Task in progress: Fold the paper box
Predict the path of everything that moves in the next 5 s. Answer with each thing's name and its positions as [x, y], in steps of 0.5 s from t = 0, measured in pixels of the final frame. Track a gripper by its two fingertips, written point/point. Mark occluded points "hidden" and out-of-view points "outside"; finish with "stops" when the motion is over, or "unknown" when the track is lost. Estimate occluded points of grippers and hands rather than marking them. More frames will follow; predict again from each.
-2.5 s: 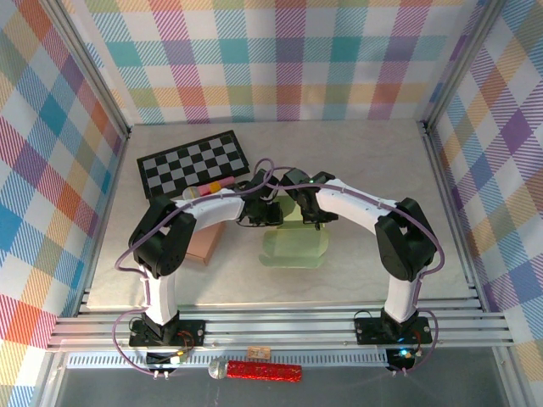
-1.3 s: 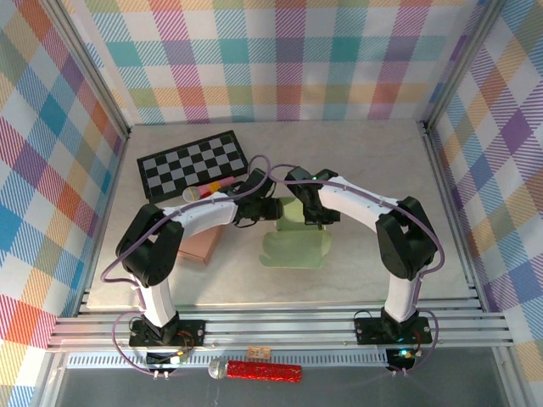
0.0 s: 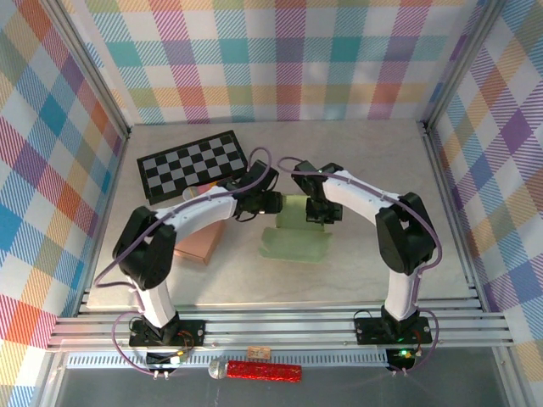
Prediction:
light green paper box: [299, 228] [305, 218] [311, 208] [311, 215] [308, 217] [309, 218] [312, 219] [311, 216] [305, 208] [317, 209] [321, 209]
robot's left gripper: [263, 204]/[277, 204] [242, 183]/[256, 180] [258, 222]/[269, 220] [270, 229]/[279, 225] [273, 226]/[281, 223] [277, 216]/[286, 213] [277, 216]/[287, 212] [275, 216]/[285, 213] [260, 191]/[272, 189] [264, 193]/[277, 193] [270, 204]/[282, 206]
robot's right gripper: [326, 221]/[328, 221] [334, 220]/[335, 221] [327, 235]/[328, 236] [310, 243]/[312, 246] [314, 220]/[321, 237] [292, 188]/[307, 195] [286, 199]/[296, 201] [290, 204]/[291, 204] [297, 182]/[298, 182] [321, 181]/[321, 182] [327, 181]/[327, 182]

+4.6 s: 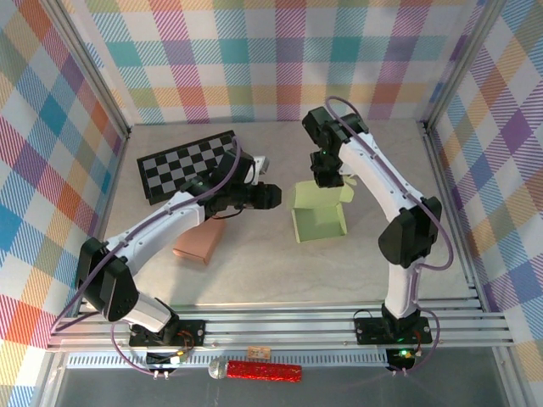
light green paper box: [320, 210] [321, 209] [321, 208] [321, 207] [322, 206] [322, 206] [319, 203] [317, 201] [305, 183] [296, 184] [295, 190]
robot's left gripper: [266, 197]/[279, 197] [270, 206]/[283, 208] [273, 203]/[286, 206] [275, 194]/[288, 197] [281, 191]/[292, 193] [287, 188]/[296, 190] [292, 191]/[295, 191] [290, 190]/[290, 190] [282, 168]/[282, 168] [277, 170]/[278, 169] [274, 176]/[277, 176]
robot's right gripper: [324, 182]/[324, 182] [327, 180]/[327, 182] [328, 170]/[331, 177] [345, 168]/[357, 172] [347, 195]/[359, 196] [346, 188]/[353, 188] [347, 189]/[349, 189] [342, 188]/[343, 188] [330, 173]/[331, 173] [320, 177]/[321, 177] [317, 184]/[319, 184]

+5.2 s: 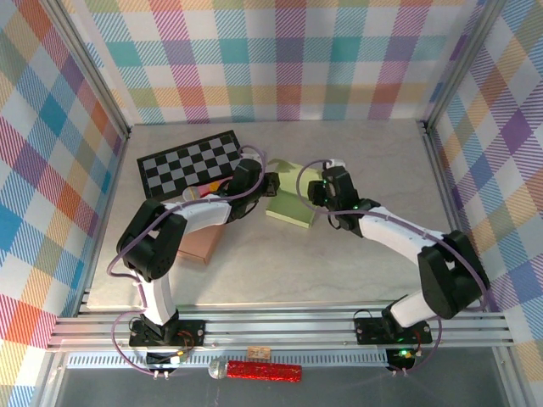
light green paper box: [294, 192] [296, 194] [296, 195] [296, 195] [294, 198] [293, 206] [293, 209] [293, 211] [291, 211] [289, 213] [288, 216]
robot's left gripper: [273, 178]/[277, 178] [273, 179]/[277, 179] [274, 179]/[278, 179] [275, 178]/[279, 177] [278, 178]/[282, 178] [275, 187]/[280, 186] [271, 199]/[279, 195] [267, 210]/[275, 206] [251, 186]/[266, 177] [263, 182]/[277, 177] [261, 202]/[274, 199]
robot's right gripper: [313, 186]/[323, 186] [318, 174]/[336, 181] [337, 160]/[346, 174] [318, 175]/[325, 188] [314, 185]/[321, 196] [310, 191]/[317, 200] [311, 200]/[318, 207] stops

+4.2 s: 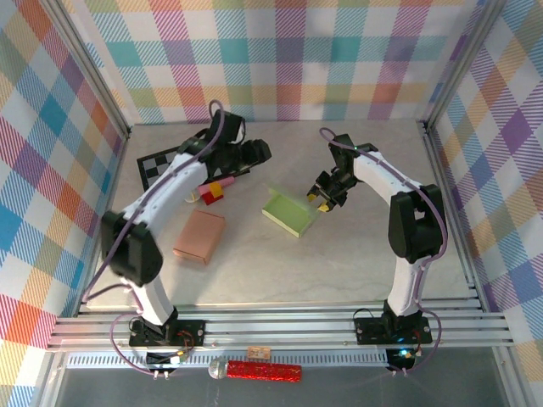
light green paper box: [290, 211] [289, 214] [288, 217] [286, 222] [286, 224] [287, 223] [287, 220] [287, 219] [290, 218] [292, 216] [290, 213]
robot's left gripper: [252, 164]/[267, 157] [265, 188]/[279, 185] [260, 204]/[273, 202] [259, 213]/[273, 210] [259, 213]/[273, 210] [257, 209]/[272, 207] [261, 214]/[271, 211] [265, 214]/[271, 212] [266, 215]/[270, 213] [267, 214]/[269, 213] [263, 214]/[265, 213]
robot's right gripper: [311, 201]/[318, 208] [311, 201]/[319, 208] [313, 203]/[323, 211] [304, 223]/[318, 234] [305, 226]/[317, 235] [308, 221]/[317, 225] [310, 209]/[322, 214] [309, 210]/[321, 217] [307, 211]/[320, 220] [304, 212]/[316, 222] [301, 206]/[313, 216]

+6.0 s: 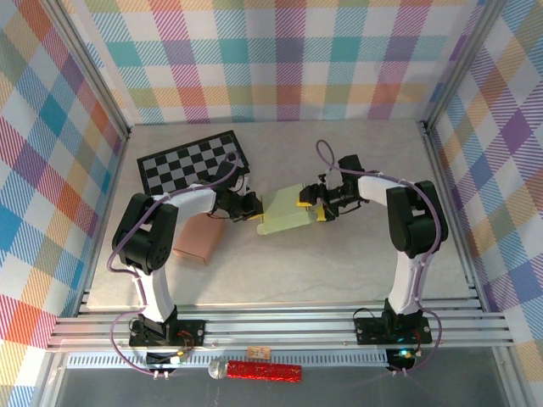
light green paper box: [288, 209] [289, 205] [288, 204] [289, 214] [295, 221] [303, 222] [311, 223] stops
robot's left gripper: [260, 214]/[262, 214] [259, 214]/[263, 212] [261, 208]/[266, 205] [264, 181]/[271, 181] [274, 197]/[283, 208] [293, 217]/[298, 233] stops
robot's right gripper: [297, 205]/[308, 216] [292, 203]/[299, 210] [294, 204]/[300, 211] [297, 206]/[302, 216] [311, 217]/[315, 229] [314, 218]/[317, 230] [318, 217]/[321, 229] [325, 213]/[328, 231] [355, 201]/[359, 217] [333, 214]/[338, 229] [328, 214]/[331, 223]

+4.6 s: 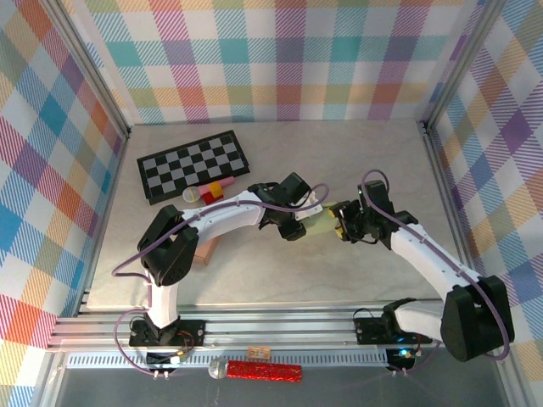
light green paper box: [311, 222] [310, 220] [304, 221] [295, 223] [286, 226] [285, 226] stops
robot's left gripper: [292, 219]/[299, 232] [292, 218]/[298, 232] [288, 220]/[293, 232] [274, 221]/[278, 233] [268, 223]/[272, 236] [267, 222]/[272, 236] [267, 221]/[272, 235] [268, 220]/[273, 234] [269, 220]/[274, 232] [268, 219]/[274, 232] [266, 216]/[275, 229]
robot's right gripper: [331, 213]/[336, 227] [328, 214]/[331, 223] [333, 190]/[342, 199] [328, 199]/[338, 199] [317, 210]/[327, 210] [310, 206]/[318, 205] [310, 210]/[316, 208] [313, 211]/[316, 210] stops

